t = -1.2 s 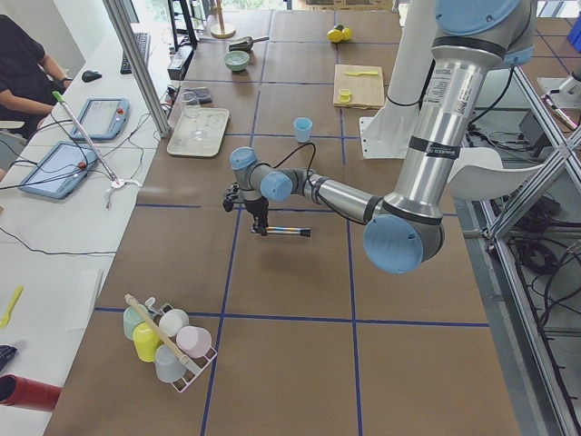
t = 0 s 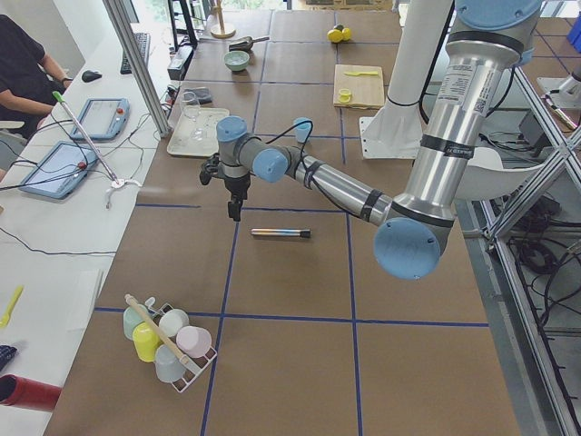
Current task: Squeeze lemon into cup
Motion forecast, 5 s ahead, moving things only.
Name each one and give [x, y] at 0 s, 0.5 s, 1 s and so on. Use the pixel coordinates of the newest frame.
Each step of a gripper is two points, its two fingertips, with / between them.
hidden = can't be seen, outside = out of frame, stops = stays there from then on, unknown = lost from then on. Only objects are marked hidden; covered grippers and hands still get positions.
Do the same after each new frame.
robot's left gripper: [237, 221]/[244, 200] [211, 237]/[224, 215] [214, 265]/[227, 239] [223, 283]/[234, 256] [227, 302]/[236, 272] [240, 314]/[248, 283] [241, 315]/[249, 284] [243, 317]/[250, 285] [255, 318]/[260, 285] stops

